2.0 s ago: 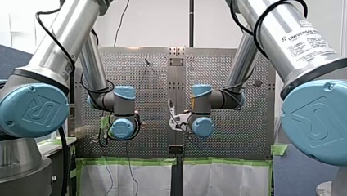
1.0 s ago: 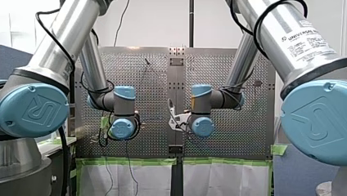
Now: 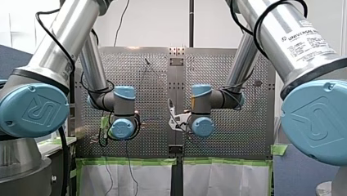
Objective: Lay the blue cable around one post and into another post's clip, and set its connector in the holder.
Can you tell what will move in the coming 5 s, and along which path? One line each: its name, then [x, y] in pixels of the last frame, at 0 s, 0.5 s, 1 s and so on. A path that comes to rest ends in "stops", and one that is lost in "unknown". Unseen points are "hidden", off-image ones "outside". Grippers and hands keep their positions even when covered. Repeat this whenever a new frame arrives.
blue cable: [129, 146] [129, 146] [129, 146] [129, 146] [128, 147] [129, 148] [131, 146] [133, 143] [138, 139] [143, 129] [144, 119]
robot's left gripper: [136, 119] [136, 119] [136, 119] [137, 119] [137, 119] [137, 123] [138, 125] [140, 116] [143, 99] [145, 79] [139, 55]
robot's right gripper: [188, 116] [188, 116] [188, 116] [189, 117] [190, 127] [190, 127] [190, 127] [190, 118] [189, 98] [188, 74] [189, 47]

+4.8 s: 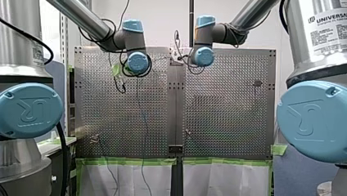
blue cable: [145, 122] [141, 114] [140, 109] [139, 106] [138, 105] [137, 105] [136, 104] [134, 106] [134, 107] [134, 109] [136, 110]
robot's left gripper: [142, 64] [137, 44] [136, 38] [135, 41] [132, 47] [132, 47] [135, 50] [137, 57] [137, 60] [136, 64] [135, 65]
robot's right gripper: [189, 58] [190, 32] [186, 37] [182, 45] [180, 50] [182, 41] [184, 37] [189, 38] [190, 46] [194, 55] [197, 64]

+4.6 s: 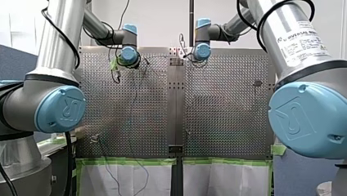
blue cable: [134, 109] [137, 111] [139, 112] [144, 114] [146, 114] [148, 113] [152, 114] [153, 116] [153, 117] stops
robot's right gripper: [195, 56] [197, 68] [201, 87] [216, 100] [222, 121] [227, 142] [228, 155] [228, 163] [229, 176] [230, 189] outside

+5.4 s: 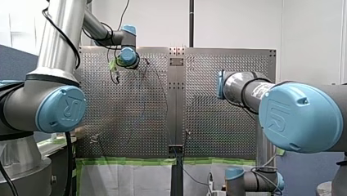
blue cable: [153, 120] [154, 121] [156, 122] [158, 122] [159, 119] [159, 115] stops
robot's right gripper: [226, 193] [226, 180] [224, 166] [223, 153] [225, 142] [224, 120] [223, 107] [220, 118] [219, 120] stops

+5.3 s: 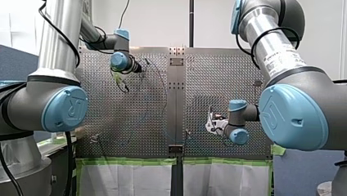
robot's left gripper: [139, 69] [135, 69] [128, 61] [126, 42] [135, 42] [136, 32] [136, 31] [133, 35] [132, 40] stops

